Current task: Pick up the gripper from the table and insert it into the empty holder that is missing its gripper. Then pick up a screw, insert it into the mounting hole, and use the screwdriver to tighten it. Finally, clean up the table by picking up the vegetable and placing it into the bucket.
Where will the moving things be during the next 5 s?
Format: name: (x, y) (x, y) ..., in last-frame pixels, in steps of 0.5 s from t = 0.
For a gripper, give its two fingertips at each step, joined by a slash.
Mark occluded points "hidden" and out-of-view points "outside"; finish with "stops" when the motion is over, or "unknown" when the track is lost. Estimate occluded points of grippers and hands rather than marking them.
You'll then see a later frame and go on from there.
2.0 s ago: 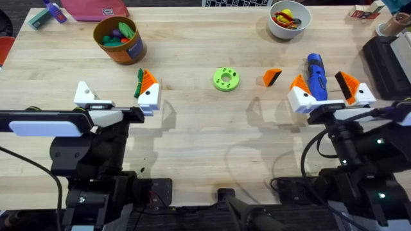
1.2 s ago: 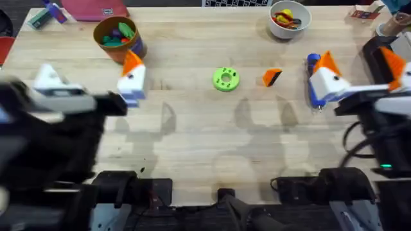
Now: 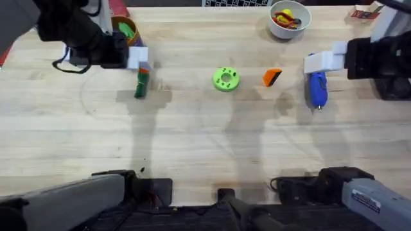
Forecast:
left gripper: (95, 65)/(144, 73) (108, 74)/(148, 82) (119, 81)/(151, 91) (128, 81)/(140, 89) (114, 60)/(124, 65) (85, 55)/(129, 59) (59, 46)/(125, 51) (43, 32)/(126, 36) (54, 21)/(139, 30) (73, 24)/(154, 38) (101, 49)/(174, 69)

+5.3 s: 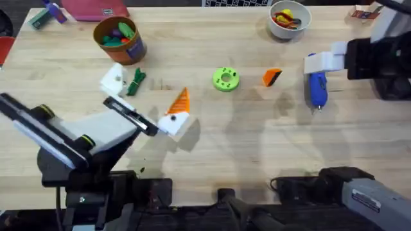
orange gripper finger with black pad: (272, 78) (272, 78) (272, 78) (272, 78) (272, 78) (272, 78) (272, 78) (271, 78) (270, 78) (271, 76) (278, 63)
left gripper: (119, 64)/(186, 87) (152, 82)/(202, 117) (159, 85)/(205, 123) stops
right gripper: (311, 68)/(362, 69) (311, 68)/(362, 69) (311, 68)/(362, 69) (311, 68)/(362, 69) (311, 68)/(362, 69) (311, 68)/(362, 69) (291, 70)/(335, 69) (271, 74)/(304, 71) (269, 76)/(287, 75) (269, 75)/(276, 75) (277, 61)/(283, 63)

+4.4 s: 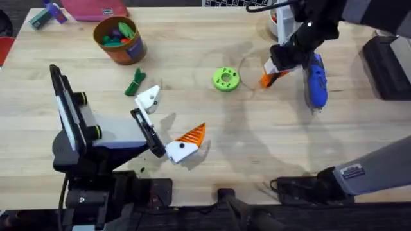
orange gripper finger with black pad: (270, 78) (277, 65) (254, 52) (220, 55) (195, 83) (179, 98) (172, 99) (170, 98) (167, 96) (164, 95) (162, 96)
right gripper: (268, 78)/(274, 78) (275, 64)/(282, 65) (253, 49)/(259, 53) (224, 52)/(229, 58) (201, 78)/(206, 83) (184, 91)/(190, 96) (178, 93)/(183, 97) (174, 92)/(179, 97) (169, 90)/(175, 95) (164, 88)/(170, 94) (159, 88)/(165, 94)

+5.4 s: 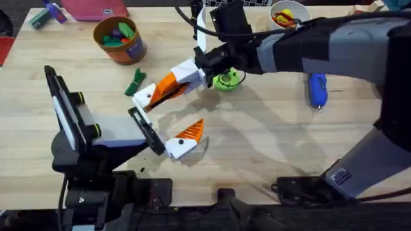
left gripper: (155, 83)/(203, 118) (155, 83)/(203, 118) (182, 90)/(204, 120) stops
right gripper: (156, 89)/(163, 95) (155, 89)/(162, 95) (148, 91)/(173, 100) (177, 81)/(204, 84) (205, 71)/(235, 67) (234, 61)/(266, 51) (231, 68)/(258, 56) (228, 78)/(248, 68) (225, 81)/(243, 72) (226, 80)/(239, 73) (229, 77)/(234, 76)

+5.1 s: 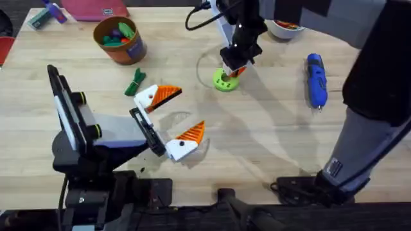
small black screw: (234, 74) (237, 69) (232, 39) hidden hidden hidden hidden hidden hidden hidden hidden
right gripper: (229, 77)/(232, 76) (234, 71)/(237, 70) (229, 40)/(232, 40) (201, 52)/(203, 50) (174, 66)/(175, 63) (161, 78)/(161, 76) (157, 82)/(156, 80) (153, 87)/(152, 84) (151, 90)/(150, 87) (150, 92)/(149, 89) (151, 94)/(150, 91)

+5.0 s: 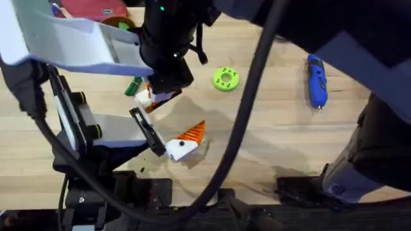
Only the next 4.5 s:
right gripper: (151, 94)/(150, 91) (151, 95)/(150, 93) (152, 97)/(150, 94) (152, 99)/(150, 94) (153, 105)/(149, 89) (154, 113)/(146, 79) (163, 99)/(156, 58) (193, 78)/(200, 38) (227, 73)/(248, 35) (258, 74)/(288, 40)

